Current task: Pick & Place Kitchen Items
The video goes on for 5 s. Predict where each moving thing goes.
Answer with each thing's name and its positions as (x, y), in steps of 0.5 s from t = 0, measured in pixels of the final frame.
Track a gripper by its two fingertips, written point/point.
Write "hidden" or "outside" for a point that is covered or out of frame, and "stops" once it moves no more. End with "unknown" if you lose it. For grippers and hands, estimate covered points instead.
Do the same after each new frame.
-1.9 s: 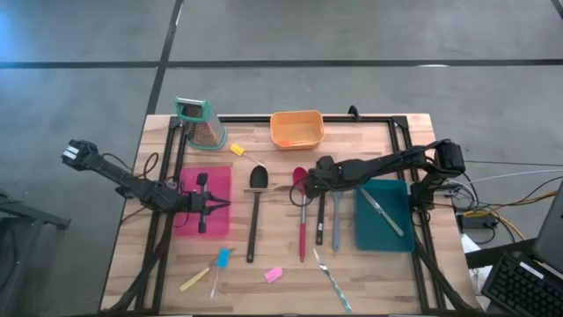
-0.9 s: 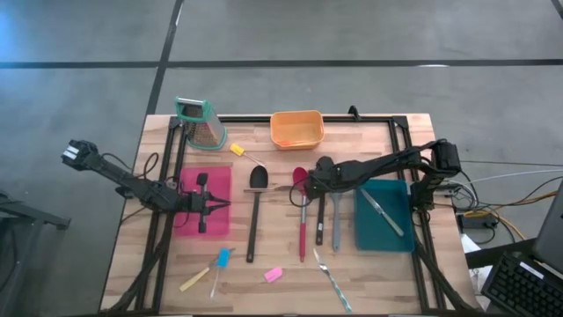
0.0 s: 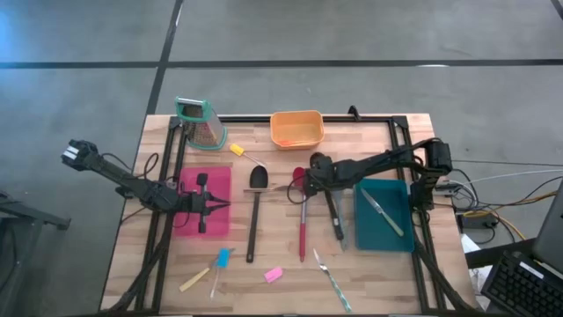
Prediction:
black slotted spoon: (326, 194) (327, 192) (328, 191) (327, 186) (313, 188) (309, 201) (309, 216) (304, 225) (297, 223) stops
robot's left gripper: (230, 203)/(230, 204) (230, 203)/(230, 204) (230, 203)/(230, 204) (230, 203)/(230, 204) (230, 203)/(230, 204) (230, 203)/(230, 205) (230, 204)/(230, 205) (229, 211)/(229, 213) (247, 215)/(245, 224) (280, 219)/(279, 228) (294, 223)/(293, 231)
robot's right gripper: (322, 178)/(324, 177) (322, 178)/(324, 177) (321, 177)/(324, 177) (320, 174)/(322, 172) (303, 180)/(304, 177) (297, 202)/(298, 199) (306, 224)/(306, 220) (298, 224)/(297, 220) (293, 223)/(293, 219) stops

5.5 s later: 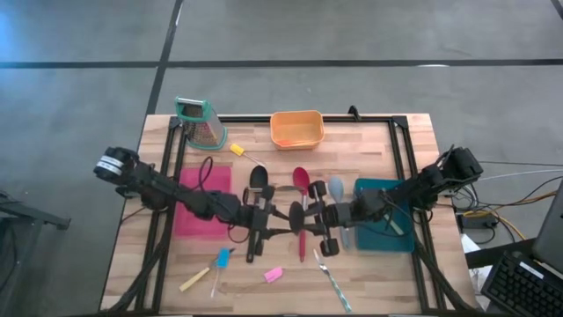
black slotted spoon: (296, 225) (296, 225) (293, 226) (277, 216) (242, 188) (204, 188) (194, 199) (198, 205) stops
robot's left gripper: (297, 222)/(295, 231) (301, 226)/(299, 235) (302, 228)/(301, 234) (282, 223)/(281, 229) (239, 196)/(240, 201) (197, 198)/(200, 201) (182, 210)/(186, 213) (189, 217)/(192, 220) (185, 220)/(188, 222) (189, 215)/(192, 217) (190, 217)/(194, 220)
robot's right gripper: (293, 224)/(292, 220) (292, 224)/(292, 220) (292, 225)/(291, 221) (290, 230)/(287, 219) (291, 206)/(293, 198) stops

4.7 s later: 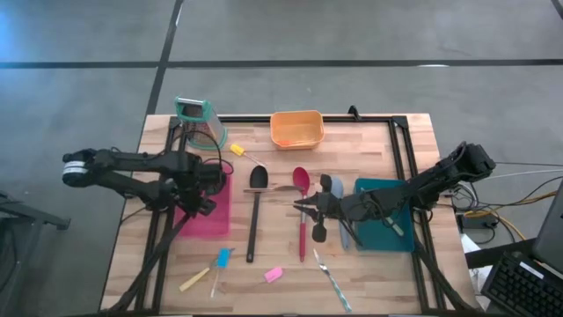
robot's left gripper: (190, 214)/(193, 216) (189, 218)/(193, 221) (187, 218)/(195, 223) (190, 217)/(197, 221) (191, 211)/(199, 216) (204, 194)/(211, 199) (212, 173)/(219, 180) (234, 155)/(240, 164) (256, 171)/(259, 181) (249, 179)/(254, 188) (240, 181)/(247, 190)
robot's right gripper: (294, 206)/(294, 202) (293, 207)/(295, 201) (293, 208)/(295, 201) (293, 207)/(295, 201) (294, 206)/(294, 203) (294, 207)/(295, 202) (294, 208)/(295, 201) (297, 210)/(298, 201) (298, 212)/(299, 202) (291, 205)/(292, 196) (282, 194)/(282, 184)

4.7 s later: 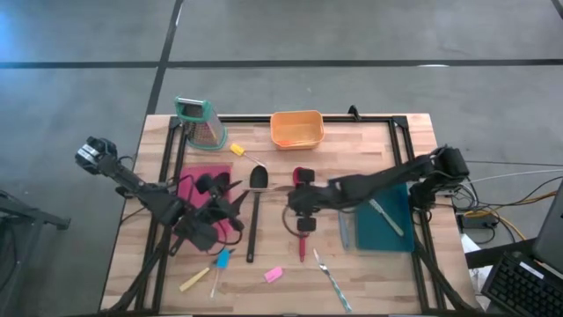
knife with pale pink handle: (273, 189) (273, 189) (273, 189) (273, 189) (274, 188) (275, 186) (300, 190) (331, 195) (362, 201) (376, 206) (377, 209)
robot's right gripper: (287, 204)/(287, 195) (279, 192)/(280, 182) (271, 191)/(271, 181) (273, 193)/(274, 185) (274, 189)/(274, 188) (271, 187)/(271, 185) (298, 181)/(299, 179) (341, 189)/(342, 187) (365, 202)/(367, 201) (379, 209)/(381, 208) (380, 214)/(381, 213)

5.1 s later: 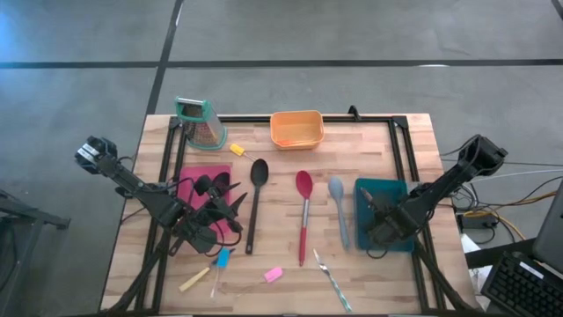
robot's left gripper: (240, 183)/(247, 192) (240, 183)/(247, 192) (240, 183)/(247, 192) (251, 208)/(254, 219) (234, 230)/(237, 237) (231, 255)/(234, 261) (222, 266)/(225, 272) (224, 259)/(227, 264) (217, 250)/(221, 256) (216, 252)/(220, 259) (223, 252)/(226, 259)
robot's right gripper: (380, 215)/(381, 214) (375, 218)/(380, 214) (370, 214)/(378, 207) (354, 211)/(360, 204) (351, 209)/(354, 203) stops

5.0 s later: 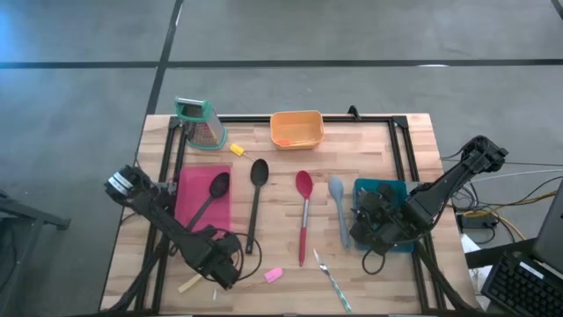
blue silicone brush: (221, 271) (221, 271) (221, 271) (221, 269) hidden hidden hidden (226, 256) (251, 233) (279, 197) (286, 162)
robot's left gripper: (223, 252)/(226, 259) (216, 261)/(220, 267) (217, 257)/(225, 270) (216, 253)/(224, 265) (219, 252)/(225, 261) (222, 256)/(223, 257) (225, 259)/(226, 260) (231, 252)/(232, 253) (248, 238)/(249, 240) (286, 180)/(286, 181) (287, 150)/(288, 151)

